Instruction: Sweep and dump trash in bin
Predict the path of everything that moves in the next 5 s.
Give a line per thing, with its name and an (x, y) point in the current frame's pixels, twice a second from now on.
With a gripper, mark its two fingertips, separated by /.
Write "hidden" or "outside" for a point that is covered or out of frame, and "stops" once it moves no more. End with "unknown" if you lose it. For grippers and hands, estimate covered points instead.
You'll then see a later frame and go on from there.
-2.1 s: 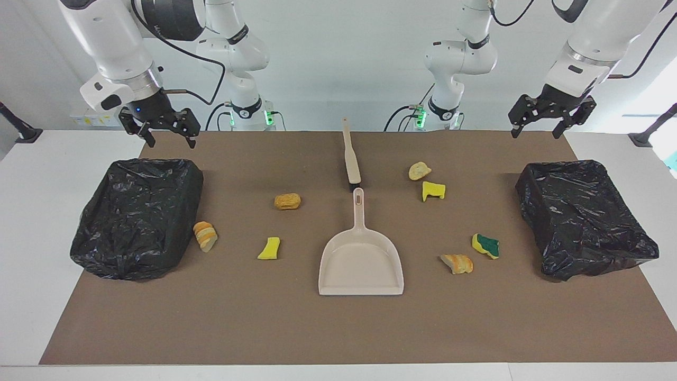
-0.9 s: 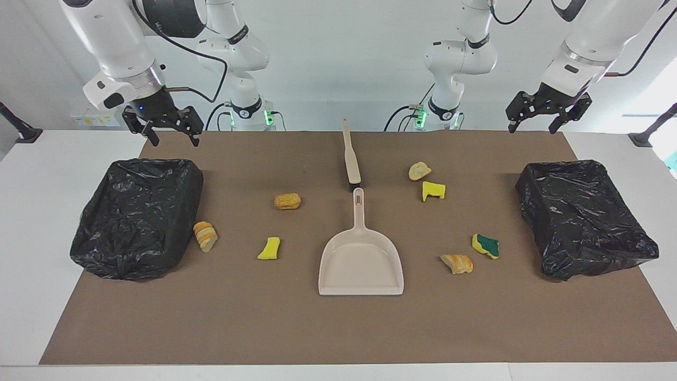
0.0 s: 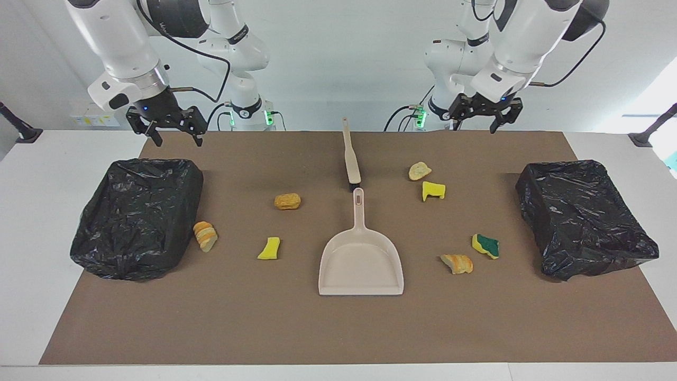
beige hand brush with black bristles: (351, 159) (351, 159) (351, 159) (351, 159) (351, 159) (351, 159) (353, 159) (359, 162) (382, 162) (406, 156) (415, 142)
robot's left gripper: (455, 128)/(490, 131) (394, 134)/(425, 134) (351, 138)/(378, 135) (340, 143)/(365, 141) (333, 140)/(357, 138) (337, 141)/(352, 140) (339, 141)/(352, 140) (347, 143)/(353, 142) (368, 142)/(375, 139) (382, 138)/(387, 134) (389, 128)/(394, 122)
robot's right gripper: (162, 144)/(199, 144) (162, 144)/(199, 144) (166, 151)/(202, 151) (182, 158)/(217, 157) (199, 170)/(233, 169) (202, 174)/(236, 172) (202, 174)/(236, 172) (203, 177)/(236, 175) (243, 190)/(276, 191) (285, 187)/(317, 188) (310, 191)/(341, 191)

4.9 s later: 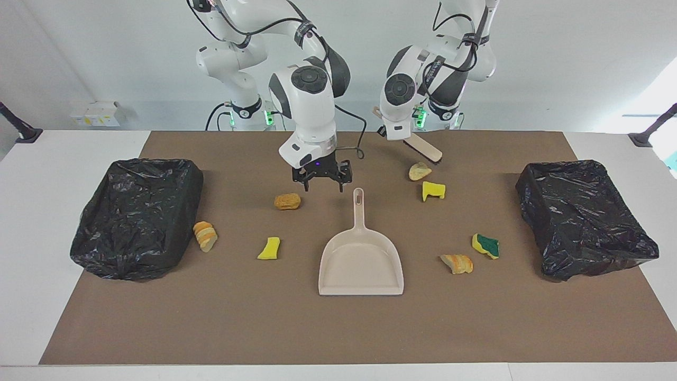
beige dustpan: (361, 256) (361, 256) (361, 256) (361, 256) (361, 257) (357, 254) (343, 248) (330, 233) (316, 217) stops
beige hand brush with black bristles: (415, 142) (414, 146) (435, 157) (425, 153) (421, 157) (431, 177) (444, 194) (463, 205) (490, 218) (518, 230) (515, 242)
pale round bread piece: (420, 170) (420, 170) (420, 170) (417, 169) (414, 171) (414, 179) (418, 188) stops
notched yellow sponge piece: (434, 190) (434, 190) (434, 190) (434, 190) (434, 190) (437, 197) (443, 213) (446, 218) stops
robot's left gripper: (390, 128)/(394, 123) (389, 136)/(393, 130) (412, 151)/(415, 145) (403, 147)/(405, 141) (400, 152)/(402, 146) (412, 173)/(413, 167) (422, 190)/(423, 184) (434, 196)/(436, 190) (466, 199)/(471, 196) (501, 205)/(509, 204) (504, 216)/(512, 216)
robot's right gripper: (309, 190)/(340, 190) (327, 199)/(357, 199) (347, 208)/(370, 207) (348, 210)/(366, 209) (349, 210)/(360, 210) (343, 207)/(352, 205) (305, 206)/(313, 201) (281, 207)/(286, 198) (269, 203)/(271, 195) stops

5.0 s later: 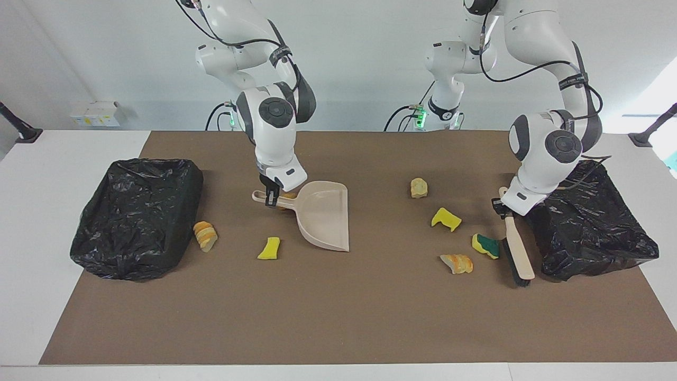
beige hand brush with black bristles: (515, 242) (485, 247) (426, 236) (376, 218) (364, 201) (387, 186) (422, 169) (435, 174) (424, 188) (384, 193) (362, 182)
notched yellow sponge piece: (446, 218) (446, 218) (435, 215) (436, 216) (436, 216) (436, 216) (436, 216) (436, 216) (421, 227) (400, 241) (397, 243)
green and yellow sponge piece: (486, 246) (465, 243) (412, 229) (364, 209) (342, 198) (342, 198) (342, 198) (342, 198) (342, 198) (342, 198) (336, 197)
striped croissant piece: (457, 264) (457, 264) (402, 252) (352, 233) (332, 223) stops
robot's left gripper: (504, 217)/(512, 216) (480, 221)/(488, 222) (431, 214)/(438, 216) (382, 192)/(389, 195) (360, 176)/(367, 178) (378, 158)/(385, 158) (406, 142)/(413, 139) (417, 152)/(423, 148) (412, 168)/(419, 166) (374, 173)/(381, 173) (352, 160)/(359, 160)

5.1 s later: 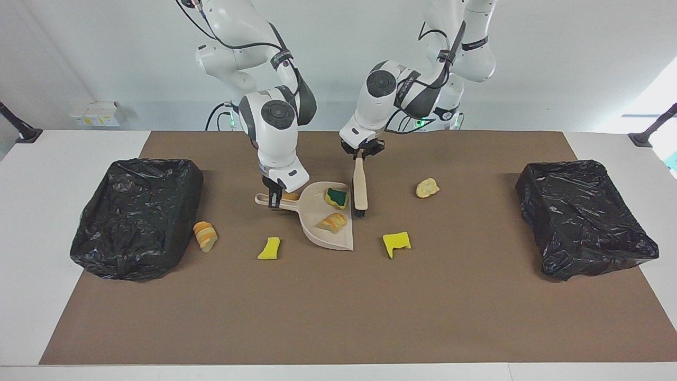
beige hand brush with black bristles: (360, 180) (390, 164) (414, 158) (425, 156) (435, 164) (426, 178) (394, 196) (353, 191) (344, 188) (376, 195) (423, 220)
pale round bread piece: (427, 188) (426, 186) (426, 186) (426, 186) (426, 186) (416, 193) (378, 207) (338, 210) (329, 212) stops
green and yellow sponge piece: (335, 197) (335, 197) (335, 197) (335, 197) (335, 197) (335, 197) (335, 197) (315, 205) (312, 210) stops
robot's left gripper: (355, 159)/(362, 159) (372, 144)/(379, 141) (389, 142)/(394, 137) (402, 138)/(407, 134) (413, 147)/(419, 143) (408, 161)/(413, 159) (381, 176)/(388, 175) (344, 171)/(351, 172) (335, 165)/(342, 166) (369, 171)/(376, 171) (421, 190)/(429, 191)

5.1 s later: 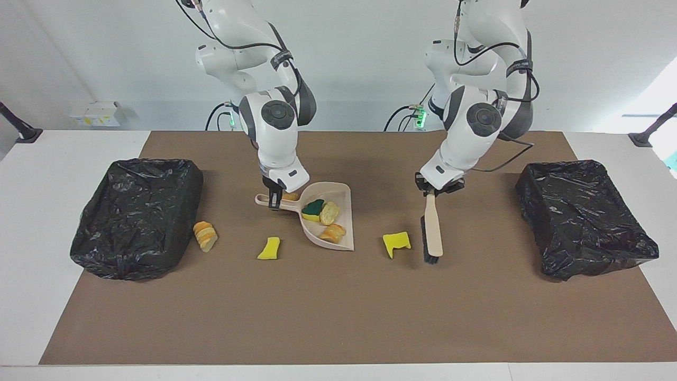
beige dustpan: (319, 214) (319, 214) (319, 214) (319, 214) (318, 213) (304, 211) (275, 205) (224, 203) (179, 204) (137, 196) (114, 190)
beige hand brush with black bristles: (431, 224) (408, 230) (352, 205) (350, 195) (365, 179) (365, 153) (367, 146) (365, 148) stops
pale round bread piece: (329, 213) (329, 213) (326, 207) (323, 202) (321, 202) (306, 198) (277, 194) (230, 192) (184, 191) (144, 185) (142, 190)
notched yellow sponge piece: (397, 243) (385, 240) (335, 214) (329, 209) (328, 208) (315, 206) (286, 201) (239, 199) (195, 198) (155, 193) (144, 190)
green and yellow sponge piece: (312, 211) (312, 211) (311, 202) (312, 201) (310, 201) (296, 197) (265, 192) (217, 190) (174, 188) (135, 180) (122, 180)
striped croissant piece: (332, 233) (332, 233) (323, 226) (315, 225) (313, 225) (299, 223) (269, 219) (220, 218) (171, 216) (128, 207) (121, 206)
robot's left gripper: (426, 195)/(434, 195) (410, 203)/(418, 205) (363, 181)/(369, 184) (356, 170)/(363, 172) (364, 156)/(372, 156) (359, 132)/(366, 131) (357, 126)/(364, 125) (355, 129)/(362, 128) (356, 130)/(362, 130) (356, 135)/(369, 134) (367, 165)/(392, 163)
robot's right gripper: (276, 210)/(277, 201) (276, 210)/(277, 201) (276, 210)/(277, 202) (276, 210)/(277, 202) (275, 210)/(276, 202) (257, 207)/(259, 198) (222, 203)/(223, 194) (168, 203)/(170, 194) (119, 195)/(124, 186) (73, 183)/(79, 173) (38, 166)/(44, 157)

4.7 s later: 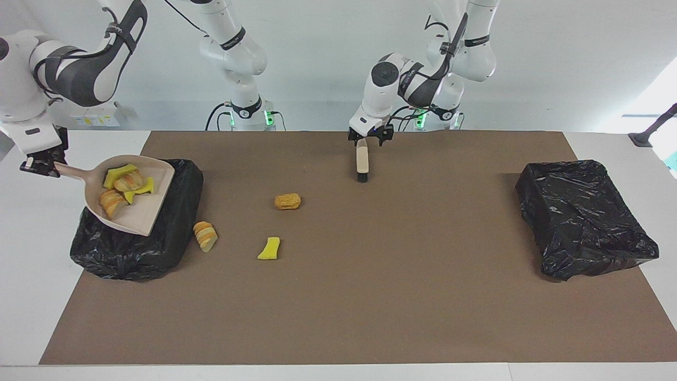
beige dustpan: (121, 193) (108, 189) (98, 184) (94, 179) (87, 173) (73, 167) (133, 180) (166, 196) (209, 210) (275, 225) (329, 228)
pale round bread piece: (129, 182) (153, 195) (167, 205) (167, 205) (167, 205) (167, 205) (167, 205) hidden (167, 205) stops
notched yellow sponge piece: (140, 189) (147, 191) (159, 184) (159, 184) (159, 184) (159, 184) hidden hidden (159, 184) stops
green and yellow sponge piece: (120, 176) (124, 183) (129, 185) (128, 181) (127, 176) (129, 195) hidden (129, 195) stops
striped croissant piece: (112, 202) (128, 210) (147, 213) (146, 213) (145, 214) (145, 214) (145, 214) hidden (145, 214) stops
robot's left gripper: (356, 144)/(377, 144) (380, 175)/(406, 172) (425, 177)/(457, 175) (476, 161)/(512, 160) (488, 141)/(526, 140) (505, 137)/(542, 135) (502, 132)/(539, 130) stops
robot's right gripper: (57, 176)/(63, 167) (28, 162)/(35, 153) (33, 156)/(40, 146) (17, 142)/(25, 132) (25, 138)/(31, 128) (15, 125)/(22, 116) (74, 138)/(84, 131) (124, 145)/(136, 141) (194, 156)/(206, 154) (269, 173)/(280, 173) (325, 179)/(335, 179)

